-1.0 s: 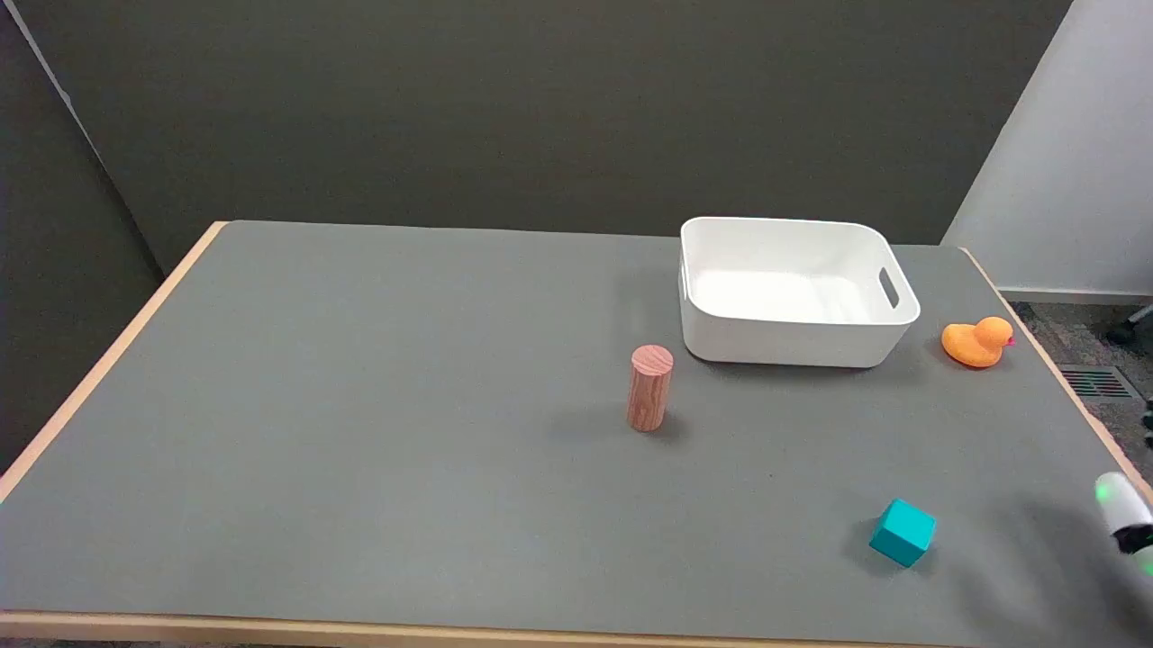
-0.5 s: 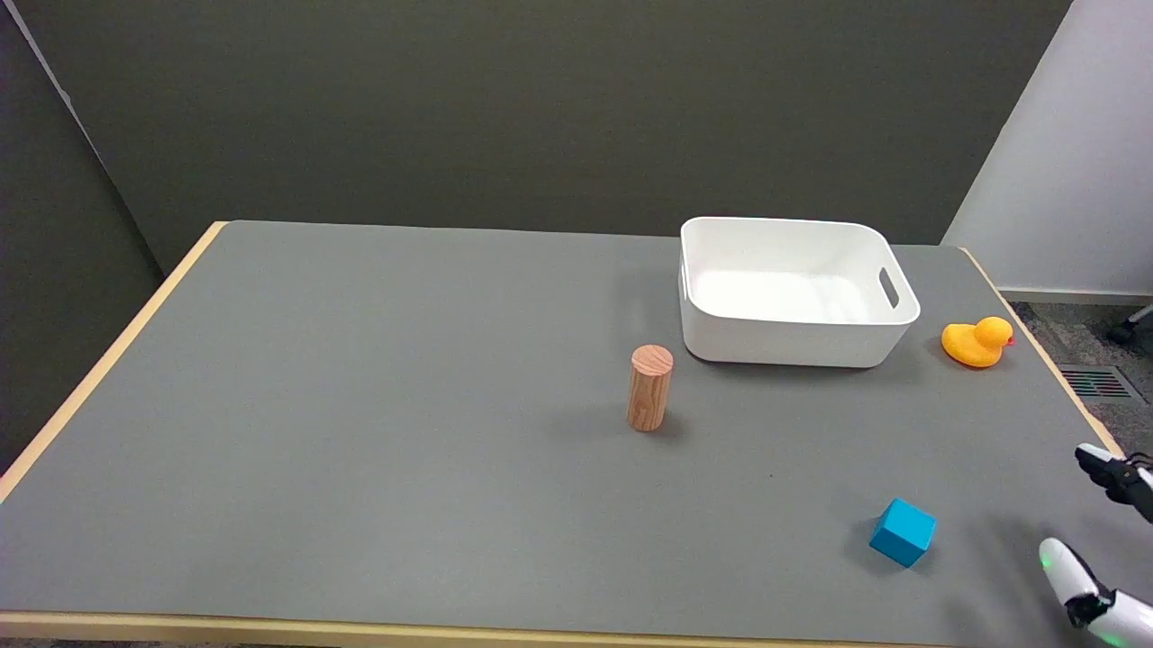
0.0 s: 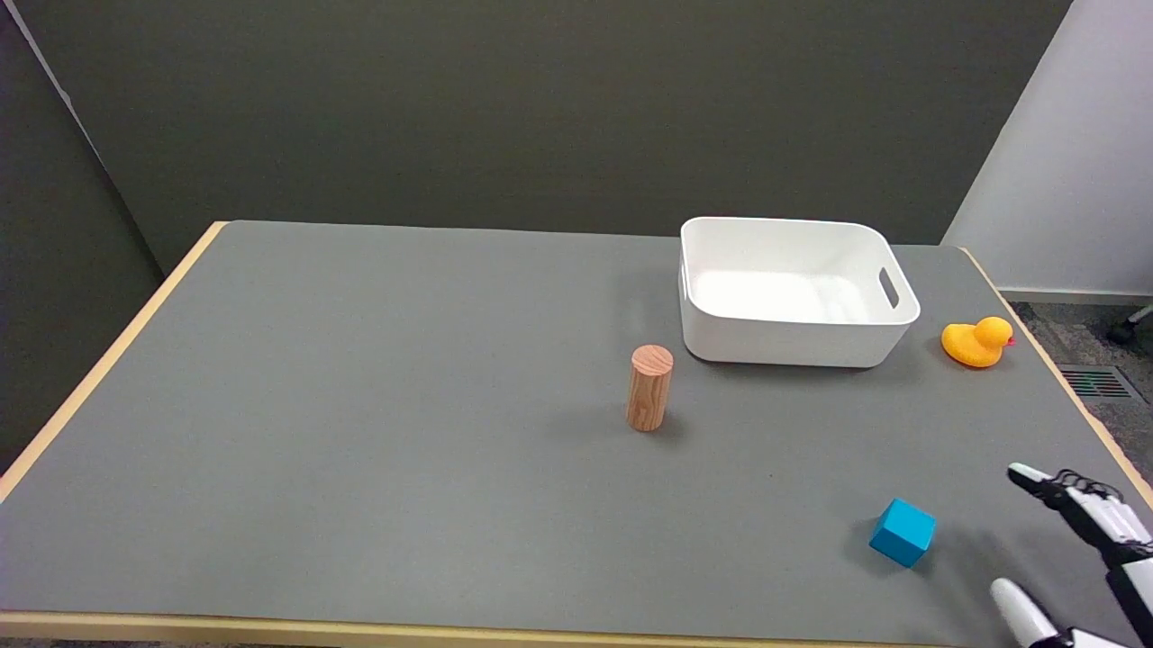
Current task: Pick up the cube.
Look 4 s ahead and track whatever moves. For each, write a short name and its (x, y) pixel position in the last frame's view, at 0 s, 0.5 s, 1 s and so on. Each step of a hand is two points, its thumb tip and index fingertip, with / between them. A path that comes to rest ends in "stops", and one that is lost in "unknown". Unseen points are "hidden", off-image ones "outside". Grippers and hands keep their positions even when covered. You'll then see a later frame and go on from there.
white and black robot hand: (998, 585)/(1012, 470) (963, 584)/(972, 467) (929, 582)/(931, 464) (909, 574)/(904, 465) (908, 562)/(901, 465) (904, 559)/(898, 459) (899, 555)/(891, 464) (894, 547)/(889, 483) (883, 553)/(897, 484)

